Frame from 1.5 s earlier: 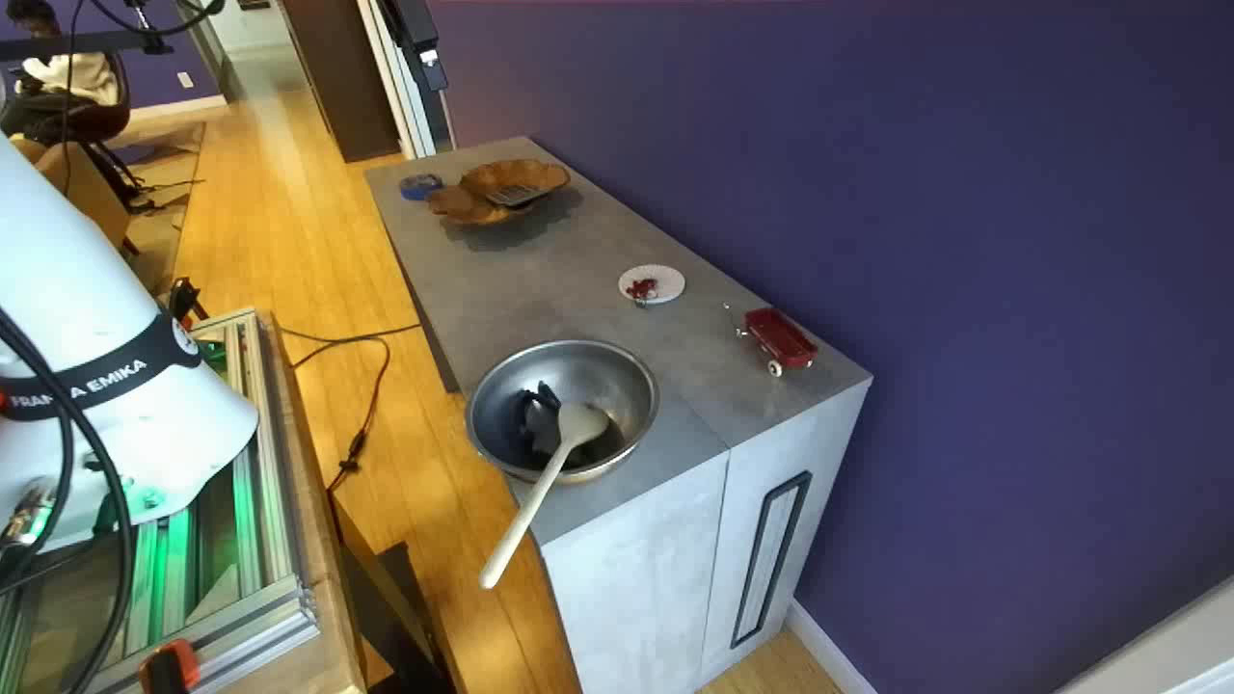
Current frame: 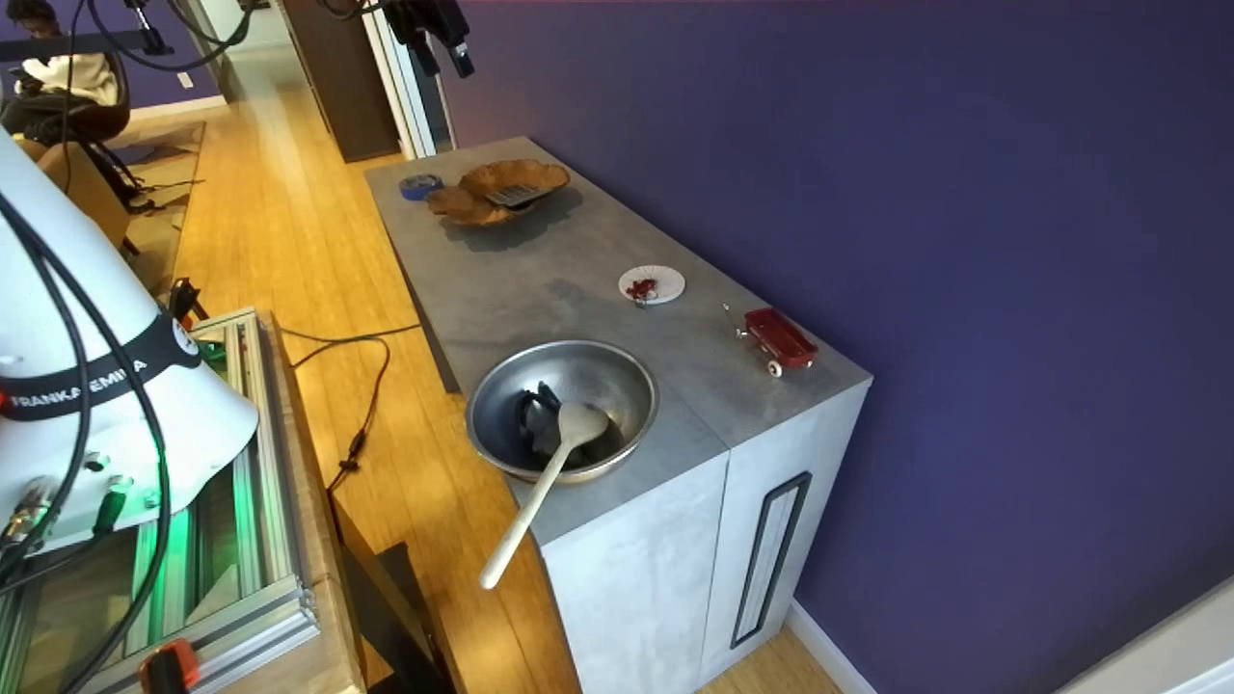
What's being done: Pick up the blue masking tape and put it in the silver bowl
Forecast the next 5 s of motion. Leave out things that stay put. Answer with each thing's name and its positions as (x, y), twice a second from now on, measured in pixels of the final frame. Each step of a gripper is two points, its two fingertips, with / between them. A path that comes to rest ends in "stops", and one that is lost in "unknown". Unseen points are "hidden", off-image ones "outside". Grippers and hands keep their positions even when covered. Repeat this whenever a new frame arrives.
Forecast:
blue masking tape roll: (420, 187) (420, 187) (420, 187) (420, 187) (420, 187) (420, 187) (420, 187) (426, 187) (416, 175) (454, 120) (452, 127)
gripper: (468, 73)/(437, 73) (455, 99)/(416, 100) (458, 93)/(418, 94) (421, 117)/(378, 117) (422, 142)/(381, 143) (428, 164)/(394, 159) (434, 188)/(413, 178) (447, 198)/(438, 190) (426, 182)/(423, 180) (457, 119)/(455, 117) (458, 127)/(458, 125)

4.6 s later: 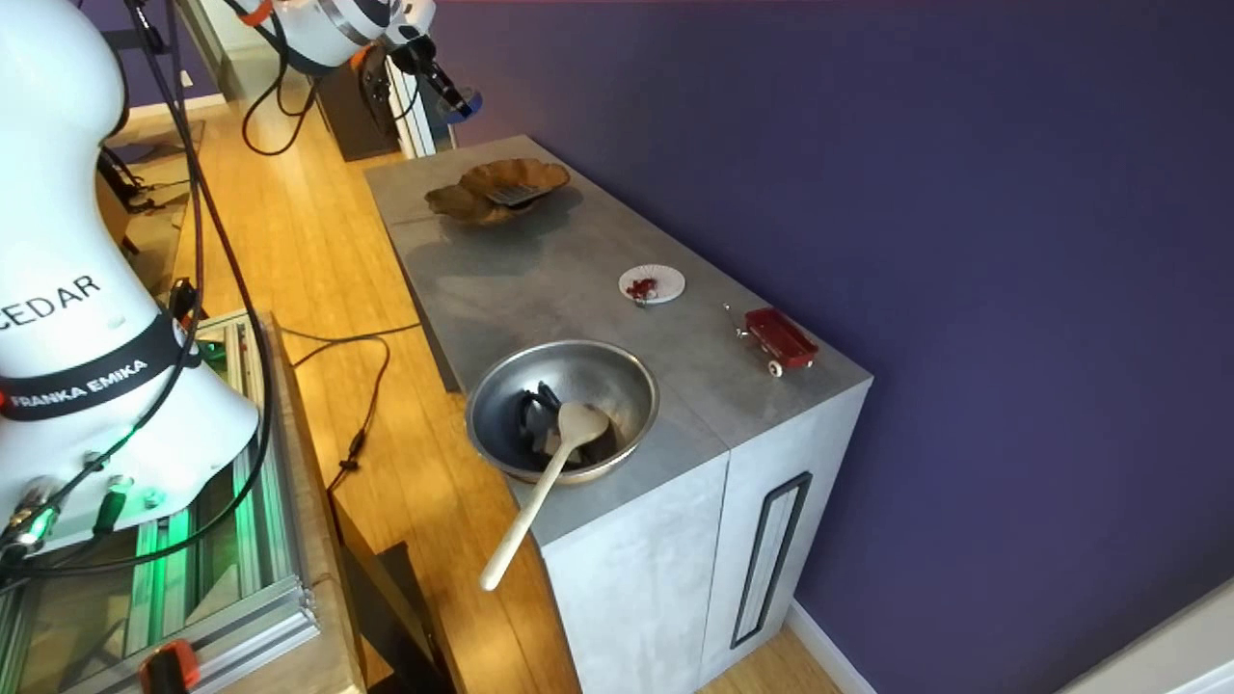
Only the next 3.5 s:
blue masking tape roll: (463, 108) (450, 132) (472, 154) (504, 176) (519, 216) (531, 267) (572, 323) (584, 418)
gripper: (466, 113)/(464, 110) (450, 135)/(451, 133) (444, 141)/(445, 140) (501, 162)/(504, 160) (500, 224)/(506, 221) (498, 270)/(506, 267) (540, 311)/(551, 309) (511, 404)/(569, 406)

